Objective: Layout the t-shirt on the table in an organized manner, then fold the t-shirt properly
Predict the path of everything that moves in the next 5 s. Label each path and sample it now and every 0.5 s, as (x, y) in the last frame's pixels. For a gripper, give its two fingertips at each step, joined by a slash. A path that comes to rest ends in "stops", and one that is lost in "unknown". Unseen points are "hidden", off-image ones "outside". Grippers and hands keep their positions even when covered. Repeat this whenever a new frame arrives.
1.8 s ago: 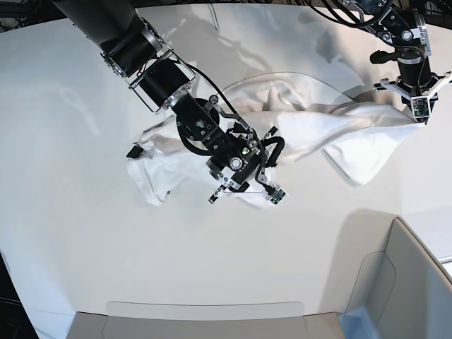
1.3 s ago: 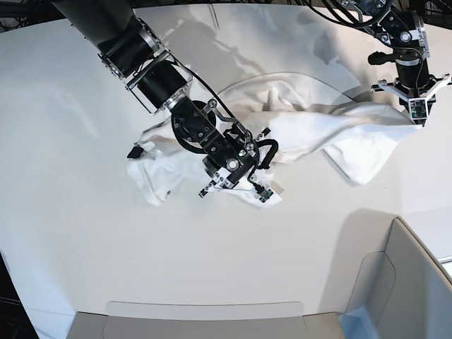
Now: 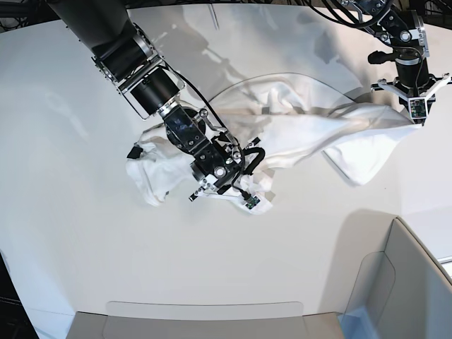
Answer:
white printed t-shirt: (268, 138) (261, 144) (267, 141) (265, 138) (263, 138) (262, 137) (262, 137) (262, 138) (262, 137) (260, 138) (256, 142)
robot's left gripper: (417, 121)/(416, 121) (416, 121)/(415, 121) (416, 121)/(415, 121) (409, 125)/(409, 125) (407, 127)/(406, 127) (407, 125)/(406, 125) (407, 126)/(406, 126) (407, 121)/(406, 121) (406, 121)/(406, 121) (407, 120)/(406, 120) (406, 124)/(405, 124)
robot's right gripper: (227, 173)/(222, 177) (223, 194)/(222, 195) (231, 166)/(230, 166) (264, 121)/(255, 130) (274, 132)/(267, 141) (286, 133)/(278, 142) (277, 135)/(269, 144) (277, 155)/(277, 155) (270, 178)/(269, 178) (197, 194)/(197, 195) (162, 224)/(161, 224)

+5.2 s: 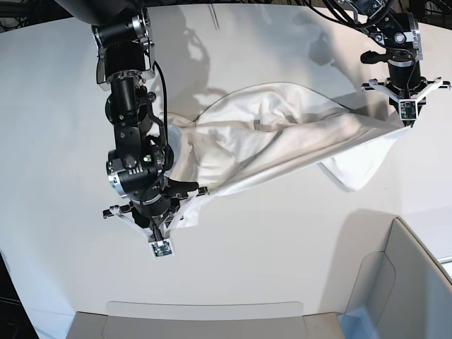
white printed t-shirt: (254, 145) (254, 146) (254, 146) (254, 146) (254, 145) (254, 145) (254, 145) (255, 145) (256, 145) (257, 167) (232, 254)
robot's left gripper: (406, 123)/(405, 123) (406, 122)/(405, 122) (406, 122)/(405, 122) (396, 121)/(395, 121) (396, 123)/(395, 123) (396, 123)/(395, 123) (386, 126)/(386, 126) (387, 127)/(386, 127) (387, 127)/(386, 127) (407, 198)/(406, 198) (380, 322)/(380, 322)
robot's right gripper: (163, 227)/(160, 228) (162, 218)/(140, 221) (168, 218)/(153, 209) (172, 202)/(164, 191) (173, 182)/(165, 172) (197, 180)/(187, 171) (213, 185)/(202, 176) (201, 190)/(190, 181) (195, 188)/(195, 188) (153, 241)/(152, 241) outside

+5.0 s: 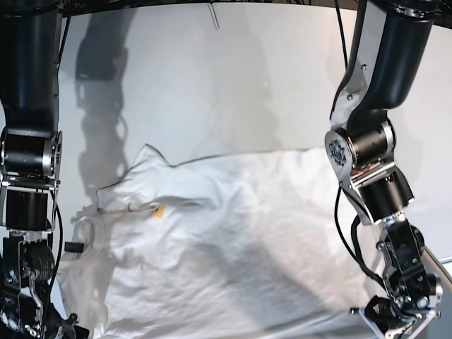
white printed t-shirt: (232, 254) (247, 326) (269, 196) (263, 178) (273, 153) (269, 154) (269, 167) stops
robot's left gripper: (380, 322)/(380, 322) outside (419, 138)/(419, 138) (411, 92)/(410, 92) (425, 54)/(424, 54) (427, 70)/(427, 70) (427, 96)/(426, 96) (416, 119)/(415, 119) (398, 125)/(398, 125) (403, 127)/(395, 126) (433, 147)/(418, 146)
robot's right gripper: outside outside (142, 203)/(141, 203) (148, 139)/(148, 139) (149, 85)/(148, 85) (147, 96)/(147, 96) (138, 144)/(138, 145) (144, 148)/(144, 148) (141, 148)/(141, 148) (144, 152)/(133, 153) (133, 171)/(121, 171)

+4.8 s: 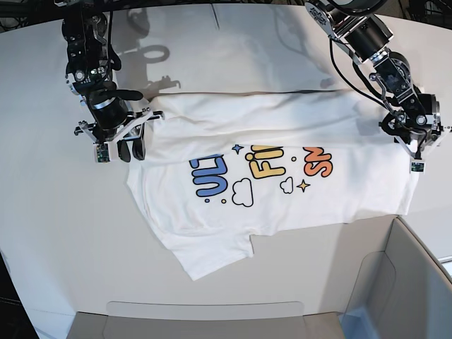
robot's left gripper: (418, 137)/(404, 135) (432, 141)/(417, 140) (442, 113)/(428, 114) (436, 113)/(422, 114) (436, 114)/(422, 115) (436, 114)/(422, 115) (436, 113)/(422, 114) outside/(443, 110) (427, 102)/(411, 106) (428, 94)/(411, 99) (427, 98)/(411, 103)
robot's right gripper: (137, 159)/(125, 160) (130, 162)/(118, 162) (111, 122)/(102, 122) (131, 107)/(121, 105) (135, 112)/(125, 110) (125, 125)/(113, 123) (134, 135)/(121, 132) (132, 130)/(119, 127) stops

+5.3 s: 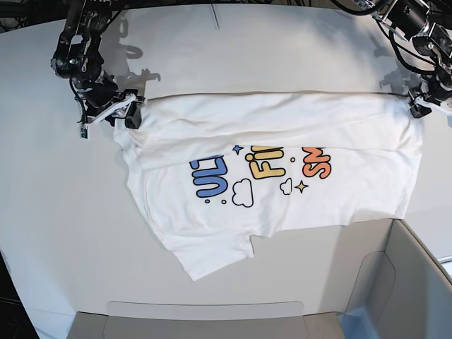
white printed t-shirt: (266, 169) (266, 169) (249, 166) (241, 156) (239, 143) (235, 131) (240, 127) (244, 124) stops
robot's left gripper: (426, 106)/(410, 112) (396, 113)/(393, 113) (393, 104)/(391, 104) (381, 80)/(379, 79) (384, 74)/(377, 73) (385, 70)/(377, 68) (415, 55)/(403, 54) (416, 69)/(404, 68) (424, 84)/(412, 85) (418, 122)/(405, 121) (419, 124)/(405, 122)
robot's right gripper: (132, 128)/(119, 125) (132, 126)/(124, 125) (95, 127)/(94, 127) (95, 90)/(93, 90) (104, 77)/(103, 77) (92, 70)/(91, 69) (91, 80)/(83, 79) (97, 76)/(86, 75) (68, 92)/(55, 90) (81, 170)/(67, 172) (99, 200)/(86, 203)

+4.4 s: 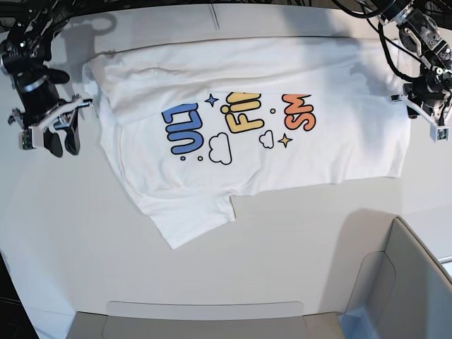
white printed t-shirt: (244, 124) (244, 124) (244, 124) (244, 123) (243, 115) (243, 102) stops
robot's left gripper: (422, 108)/(409, 107) (420, 126)/(406, 124) (423, 133)/(409, 131) (416, 123)/(402, 122) (408, 122)/(394, 121) (407, 123)/(393, 122) (408, 124)/(394, 122) (407, 124)/(394, 123) (408, 126)/(394, 125) (398, 169)/(382, 163) (385, 173)/(369, 168)
robot's right gripper: (69, 147)/(55, 147) (90, 200)/(77, 203) (123, 185)/(111, 188) (126, 183)/(122, 184) (123, 135)/(121, 135) (103, 122)/(92, 126) (90, 182)/(78, 183) (106, 175)/(95, 175) (133, 177)/(122, 179) stops

